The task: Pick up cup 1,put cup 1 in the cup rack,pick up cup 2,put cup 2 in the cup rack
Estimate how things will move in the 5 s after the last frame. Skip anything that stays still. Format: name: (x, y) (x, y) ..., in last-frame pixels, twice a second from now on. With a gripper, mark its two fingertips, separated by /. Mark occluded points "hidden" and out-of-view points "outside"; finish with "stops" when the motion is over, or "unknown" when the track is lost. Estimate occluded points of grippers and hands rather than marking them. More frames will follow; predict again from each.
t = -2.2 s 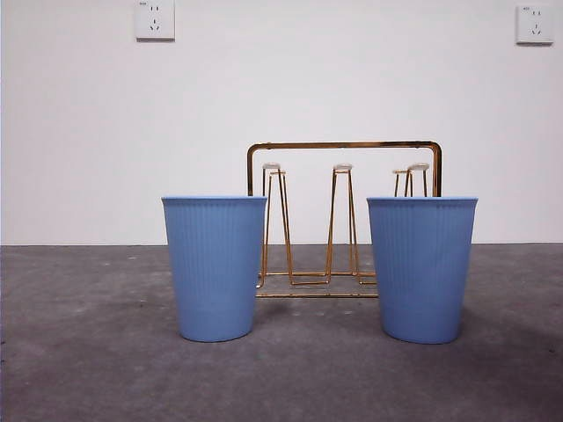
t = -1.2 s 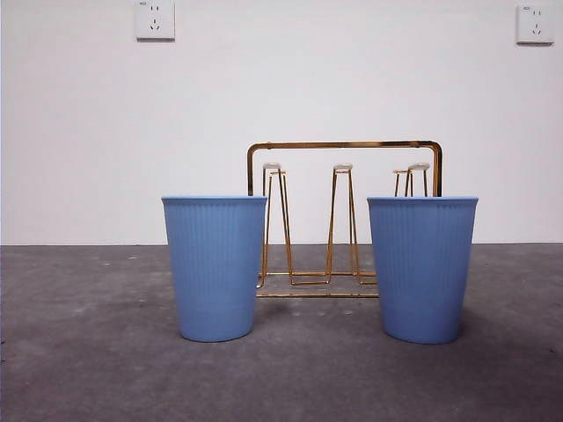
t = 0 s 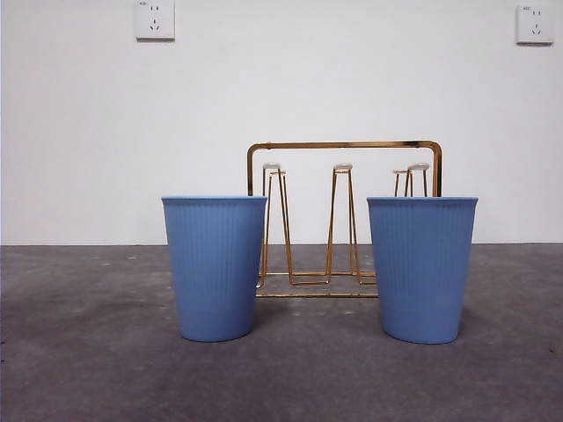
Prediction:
blue ribbed cup: (422, 266) (422, 266) (422, 266) (421, 214) (419, 148) hidden hidden hidden hidden hidden hidden
right gripper: outside outside (417, 186)/(500, 209) (437, 160)/(487, 175) (463, 127)/(471, 131) outside outside outside outside outside outside

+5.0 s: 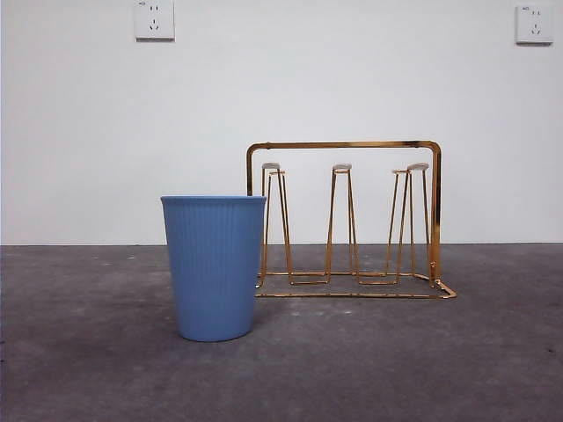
blue ribbed cup: hidden hidden hidden (413, 2) (422, 47) (420, 98) (419, 159) (419, 203) (420, 212) (424, 214) (427, 215)
left gripper: outside outside outside outside (401, 53)/(460, 39) (397, 88)/(453, 79) (396, 147)/(450, 143) (395, 189)/(449, 189) (393, 200)/(450, 198) (390, 207)/(456, 205) (389, 215)/(461, 211)

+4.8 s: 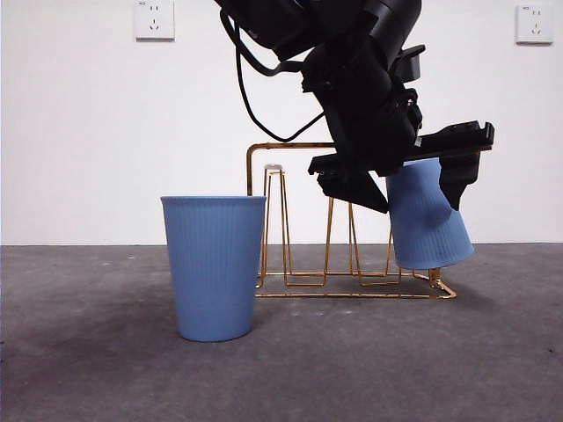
blue ribbed cup: (426, 215) (427, 215) (417, 214) (404, 213) (402, 213) (395, 212) stops
blue ribbed cup: (215, 265) (215, 265) (215, 265) (215, 265) (215, 265) (215, 265) (215, 265) (215, 265) (215, 265) (214, 239) hidden
gold wire cup rack: (345, 222) (345, 219) (335, 219) (325, 222) stops
left gripper: (386, 212)/(457, 210) (391, 219)/(465, 213) (381, 218)/(457, 209) (366, 214)/(445, 200) (365, 219)/(445, 203) (361, 219)/(443, 199) (361, 222)/(447, 197) outside outside outside outside
right gripper: outside outside outside outside outside outside outside outside (216, 204)/(281, 220) (236, 204)/(266, 212) outside

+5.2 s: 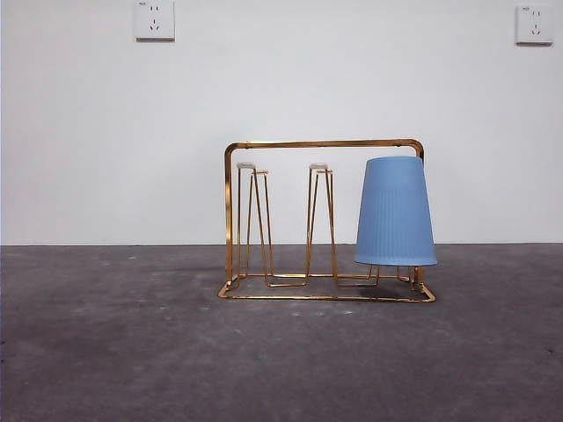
blue ribbed cup: hidden hidden hidden hidden hidden hidden hidden hidden (245, 22) (249, 68) (243, 93)
left gripper: outside outside outside outside outside outside outside outside outside (226, 59)/(285, 58) (221, 85)/(279, 85)

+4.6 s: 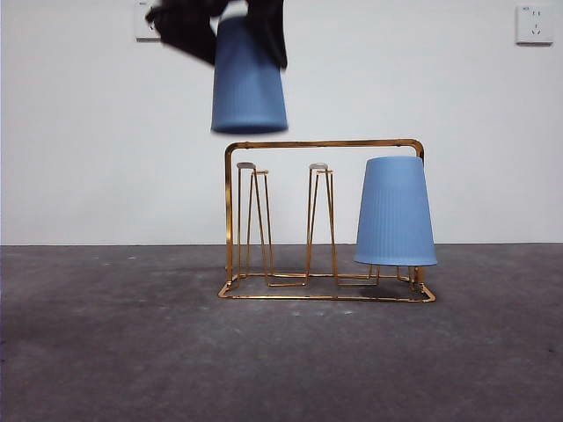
blue ribbed cup: (248, 77) (242, 96) (237, 117) (239, 155) (242, 202) (243, 209) stops
left gripper: (225, 69)/(284, 69) (221, 88)/(278, 87) (217, 109)/(273, 108) (220, 147)/(274, 146) (225, 192)/(279, 194) (225, 199)/(279, 201) (212, 219)/(276, 217) (205, 232)/(275, 221) (175, 135)/(248, 88) outside outside

